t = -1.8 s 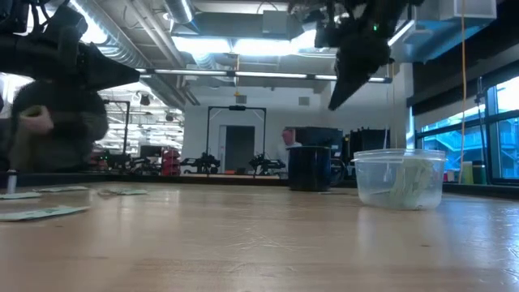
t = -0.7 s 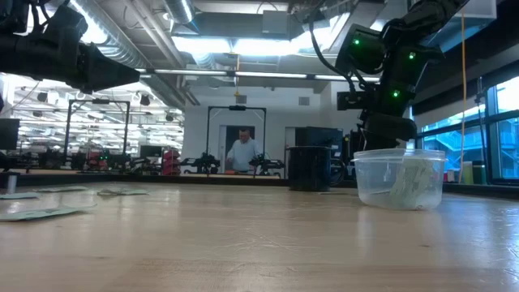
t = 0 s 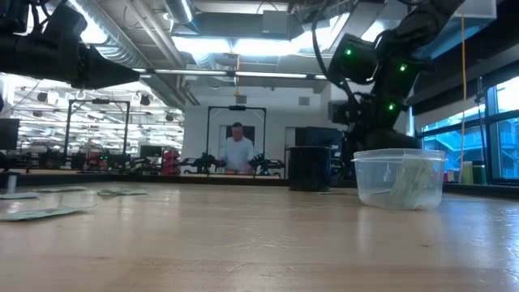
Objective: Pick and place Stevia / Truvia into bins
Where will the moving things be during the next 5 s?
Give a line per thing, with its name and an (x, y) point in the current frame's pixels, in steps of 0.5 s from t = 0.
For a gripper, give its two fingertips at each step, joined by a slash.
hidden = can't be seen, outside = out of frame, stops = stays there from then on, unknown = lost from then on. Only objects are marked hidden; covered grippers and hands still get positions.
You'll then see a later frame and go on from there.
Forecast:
yellow sweetener packet: (337, 193) (337, 193) (337, 193) (337, 193) (337, 193) (337, 193) (336, 174) (346, 147) (375, 110) (388, 138) (394, 171)
robot's right gripper: (353, 181)/(346, 172) (347, 191)/(339, 181) (348, 192)/(340, 182) (349, 202)/(340, 192) (349, 203)/(344, 197) (350, 203)/(347, 200) (348, 200)/(348, 200) (346, 116)/(346, 116) (390, 80)/(390, 80) (405, 138)/(405, 138) (399, 152)/(399, 152)

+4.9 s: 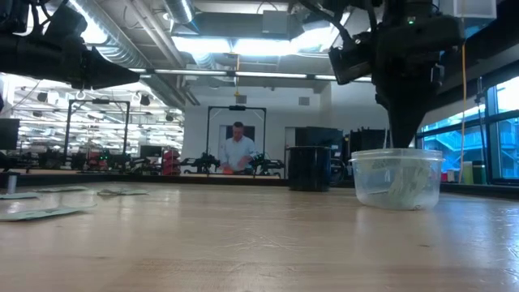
yellow sweetener packet: (392, 169) (402, 181) stops
green sweetener packet: (122, 192) (122, 192) (122, 192) (122, 192) (122, 192) (122, 192) (123, 192) (123, 192) (123, 166) (130, 59) (67, 56)
robot's left gripper: (139, 79)/(140, 78) (139, 79)/(140, 77) (139, 79)/(140, 76) (149, 72)/(145, 69) (152, 121)/(139, 125) (127, 163)/(110, 172) (118, 187)/(103, 196) (110, 194)/(104, 197) (130, 158)/(130, 158) (136, 16)/(136, 16) (41, 30)/(41, 30)
robot's right gripper: (399, 152)/(399, 152) (412, 138)/(410, 139) (386, 76)/(385, 79) (385, 67)/(383, 72) (382, 66)/(381, 71) (382, 66)/(381, 71) (382, 66)/(380, 71) (382, 66)/(380, 71) (382, 66)/(381, 71) (381, 68)/(380, 73) (384, 78)/(384, 83)

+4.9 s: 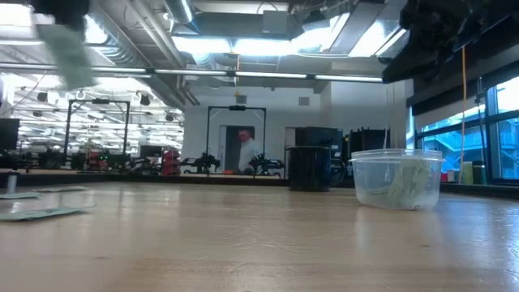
robot's left gripper: (78, 31)/(78, 31) outside outside outside outside outside (117, 51)/(96, 34) outside outside outside outside
robot's right gripper: (383, 74)/(383, 80) (379, 81)/(380, 85) (377, 87)/(379, 91) (372, 92)/(374, 95) stops

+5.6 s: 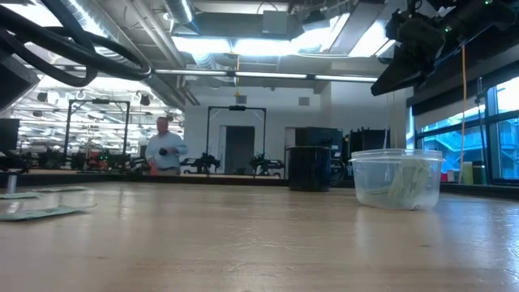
robot's left gripper: outside outside outside outside outside outside outside outside outside outside (67, 84)/(62, 88)

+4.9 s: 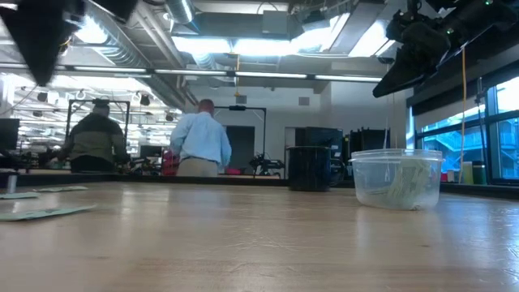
robot's left gripper: (49, 81)/(43, 85) (84, 95)/(90, 98) (57, 132)/(63, 142) (42, 150)/(47, 158) (34, 173)/(42, 181) (38, 178)/(45, 186) (44, 178)/(51, 186) (37, 188)/(43, 197) (31, 199)/(34, 206) (25, 204)/(28, 210) (27, 207)/(29, 210)

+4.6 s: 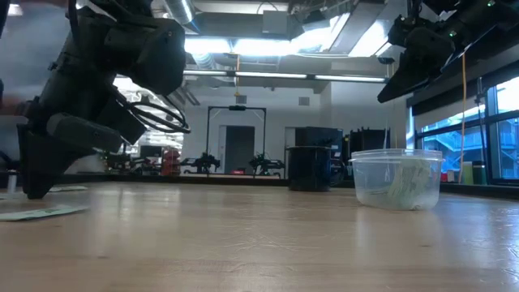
green sweetener packet: (16, 196) (15, 197) (15, 197) (22, 184) (32, 165) hidden hidden hidden hidden hidden hidden
robot's left gripper: (25, 204)/(28, 210) (28, 207)/(29, 209) (29, 208)/(29, 208) (43, 188)/(43, 188) (66, 131)/(66, 131) outside outside outside outside outside outside

